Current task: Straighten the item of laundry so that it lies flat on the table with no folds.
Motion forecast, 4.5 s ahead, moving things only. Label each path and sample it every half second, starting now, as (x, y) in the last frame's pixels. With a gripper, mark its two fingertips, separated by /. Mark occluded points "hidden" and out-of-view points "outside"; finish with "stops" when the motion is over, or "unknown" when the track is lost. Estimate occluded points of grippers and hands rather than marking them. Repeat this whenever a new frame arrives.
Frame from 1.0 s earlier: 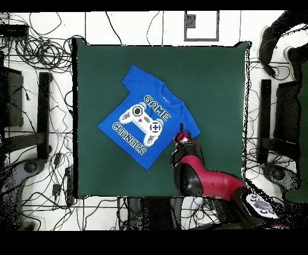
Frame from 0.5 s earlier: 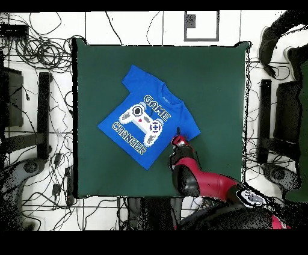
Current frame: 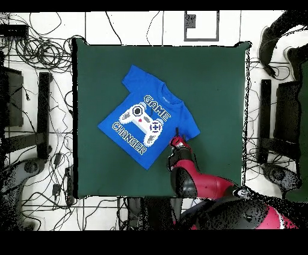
gripper: (179, 128)/(183, 133) (179, 128)/(183, 133) (179, 129)/(184, 134) (182, 131)/(187, 135) (183, 131)/(187, 136) (182, 131)/(187, 136) (181, 126)/(186, 132) (171, 122)/(176, 129) (167, 117)/(174, 124) (170, 106)/(177, 112)

